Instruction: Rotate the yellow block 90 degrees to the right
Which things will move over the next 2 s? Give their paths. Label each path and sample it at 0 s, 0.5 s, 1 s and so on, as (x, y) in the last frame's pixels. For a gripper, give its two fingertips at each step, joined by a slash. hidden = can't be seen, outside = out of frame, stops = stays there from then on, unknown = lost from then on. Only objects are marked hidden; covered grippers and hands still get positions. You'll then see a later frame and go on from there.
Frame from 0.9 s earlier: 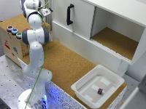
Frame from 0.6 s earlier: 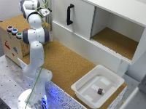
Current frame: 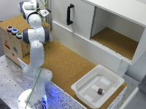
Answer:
gripper: (37, 22)/(32, 25) (36, 23)/(34, 24) (35, 22)/(33, 23) (34, 23)/(31, 23) (36, 23)/(33, 22)

